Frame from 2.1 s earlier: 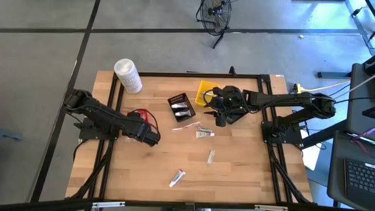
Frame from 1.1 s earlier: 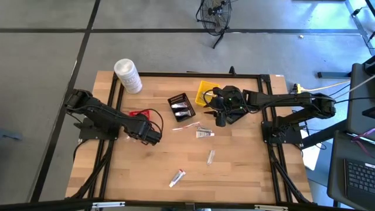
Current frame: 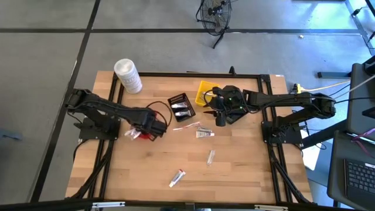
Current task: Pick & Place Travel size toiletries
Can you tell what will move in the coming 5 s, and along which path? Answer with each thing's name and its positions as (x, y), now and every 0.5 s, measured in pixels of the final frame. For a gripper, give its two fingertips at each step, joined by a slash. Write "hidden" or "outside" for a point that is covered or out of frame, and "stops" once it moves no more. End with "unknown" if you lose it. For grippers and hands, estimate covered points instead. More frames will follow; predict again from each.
white and red toothpaste tube: (177, 178) (177, 178) (177, 178) (177, 178) (178, 176) (179, 173) (180, 160) (181, 129) (182, 105) (182, 107) (182, 109)
robot's left gripper: (140, 125)/(144, 128) (181, 139)/(183, 143) (178, 173)/(180, 176) (170, 185)/(172, 188) (170, 181)/(173, 185) (170, 179)/(171, 181) (168, 155)/(169, 157) (171, 111)/(171, 113) (171, 103)/(171, 106) (172, 104)/(172, 106) (170, 101)/(172, 105)
robot's right gripper: (204, 112)/(203, 107) (204, 112)/(203, 107) (204, 111)/(203, 108) (201, 102)/(201, 97) (198, 96)/(199, 92) (198, 97)/(199, 92) (207, 102)/(207, 99) (225, 109)/(226, 107) (226, 110)/(227, 109) (223, 114)/(223, 114) (221, 115)/(222, 115)

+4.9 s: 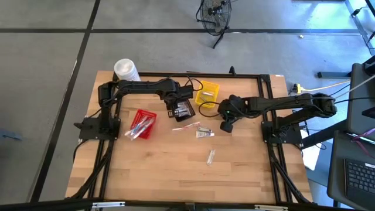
silver nail clipper: (204, 130) (204, 130) (204, 130) hidden hidden hidden hidden hidden (207, 90) (206, 91) hidden
white toothpaste tube: (204, 134) (204, 134) (204, 134) (204, 135) (204, 135) (205, 136) (205, 139) (206, 142) stops
robot's left gripper: (171, 101)/(172, 105) (168, 104)/(169, 109) (184, 124)/(184, 129) (185, 131)/(185, 136) (183, 131)/(183, 137) (183, 131)/(183, 137) (182, 133)/(183, 138) (180, 141)/(182, 146) stops
robot's right gripper: (222, 115)/(222, 115) (216, 114)/(216, 113) (211, 129)/(211, 127) (204, 131)/(204, 126) (203, 132)/(203, 129) (203, 134)/(203, 132) (206, 113)/(206, 112) (209, 94)/(209, 93) (205, 90)/(206, 90) (204, 91)/(205, 89) (203, 95)/(205, 90)

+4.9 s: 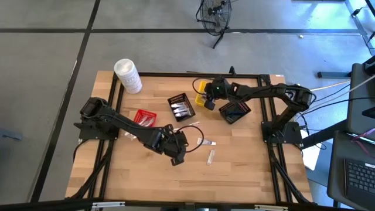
robot's left gripper: (180, 141)/(182, 146) (181, 139)/(182, 144) (178, 131)/(178, 136) (176, 115)/(176, 120) (173, 113)/(174, 118) (175, 119)/(176, 123) (177, 127)/(178, 131) (178, 128)/(179, 132) (178, 126)/(179, 130) (178, 127)/(180, 131) (180, 129)/(180, 130)
robot's right gripper: (204, 94)/(205, 90) (204, 102)/(205, 97) (215, 123)/(215, 118) (214, 141)/(214, 135) (210, 148)/(210, 143) (212, 147)/(211, 143) (224, 134)/(224, 129) (222, 134)/(223, 130) (217, 137)/(217, 133) stops

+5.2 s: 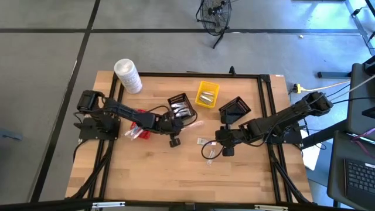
white toothpaste tube: (206, 142) (206, 142) (206, 142) (206, 142) (206, 142) (206, 142) (203, 137) (193, 125) (184, 113) (181, 106) (180, 102)
wrapped red and white toothbrush: (190, 127) (166, 127) (142, 127) stops
robot's left gripper: (181, 130)/(181, 131) (152, 130)/(152, 130) (132, 132)/(133, 133) (134, 129)/(135, 130) (135, 127)/(137, 129) (142, 125)/(144, 127) (149, 122)/(151, 124) (151, 117)/(153, 119) (151, 115)/(154, 117) stops
robot's right gripper: (216, 137)/(216, 134) (211, 132)/(211, 128) (210, 126)/(209, 122) (208, 124)/(208, 120) (209, 134)/(207, 127) (209, 142)/(208, 136) (211, 144)/(210, 138) (205, 141)/(205, 139) (186, 116)/(186, 113) (183, 107)/(183, 105) (183, 105)/(184, 98)

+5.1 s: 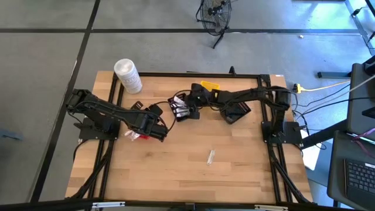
wrapped silver nail clipper: (211, 157) (211, 157) (211, 157) hidden hidden hidden (207, 94) stops
robot's left gripper: (152, 113)/(154, 115) (152, 112)/(155, 114) (153, 112)/(155, 114) (153, 113)/(156, 115) (156, 113)/(158, 116) (157, 114)/(159, 116) (157, 115)/(158, 118) (153, 111)/(155, 113) (141, 101)/(143, 103) (140, 106)/(142, 108) (141, 105)/(143, 107)
robot's right gripper: (184, 106)/(185, 98) (199, 132)/(198, 125) (211, 160)/(207, 153) (211, 158)/(208, 153) (209, 152)/(209, 151) (210, 114)/(210, 112) (208, 91)/(208, 90) (207, 94)/(208, 89) (212, 94)/(213, 88) (224, 102)/(225, 97) (229, 106)/(230, 101)

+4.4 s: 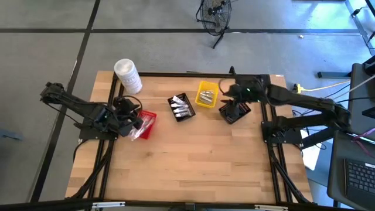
robot's left gripper: (140, 106)/(142, 107) (141, 104)/(143, 106) (142, 106)/(144, 108) (145, 110)/(146, 112) (144, 109)/(146, 111) (148, 115)/(149, 117) (152, 129)/(151, 132) stops
robot's right gripper: (221, 100)/(223, 95) (228, 106)/(229, 101) (231, 109)/(232, 103) (231, 111)/(232, 106) (231, 112)/(232, 107) (232, 111)/(232, 108) (232, 111)/(232, 108) (232, 110)/(233, 106) (237, 112)/(237, 106) (236, 114)/(237, 108) (236, 114)/(237, 109)

